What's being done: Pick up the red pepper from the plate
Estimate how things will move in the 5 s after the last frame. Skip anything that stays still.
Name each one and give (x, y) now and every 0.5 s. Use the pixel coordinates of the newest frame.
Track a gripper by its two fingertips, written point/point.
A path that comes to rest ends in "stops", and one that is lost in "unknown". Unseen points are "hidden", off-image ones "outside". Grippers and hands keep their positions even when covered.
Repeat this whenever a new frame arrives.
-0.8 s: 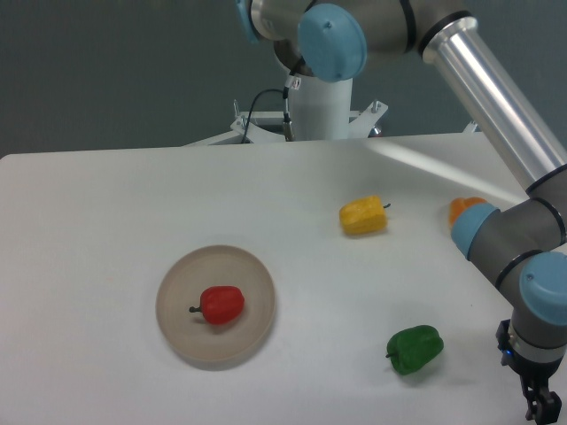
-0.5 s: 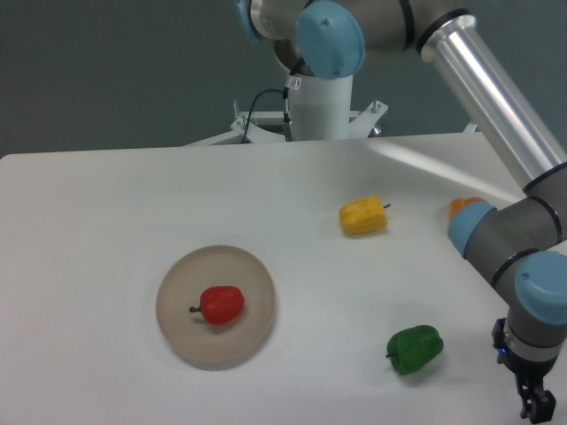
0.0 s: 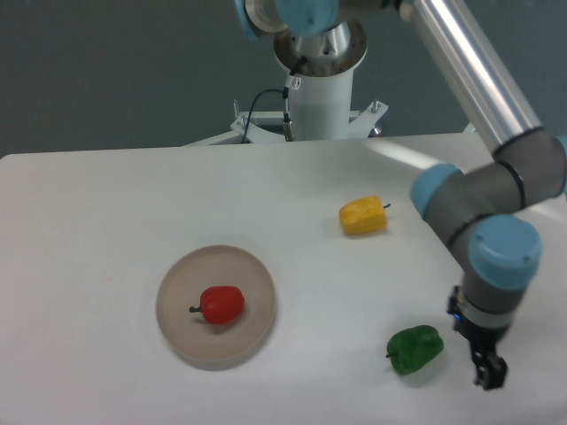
red pepper: (221, 305) (221, 305) (221, 305) (221, 305) (221, 305) (221, 305) (221, 305) (221, 304) (221, 302) (257, 299) (299, 295)
black robot gripper: (493, 386)/(478, 356) (388, 339)/(374, 310) (305, 312)/(292, 284) (266, 309)/(252, 281) (247, 310)/(234, 282) (236, 317)/(223, 288) (232, 322)/(219, 293) (230, 324)/(217, 297) (228, 323)/(218, 300) (267, 321)/(257, 298) (310, 318)/(300, 296)

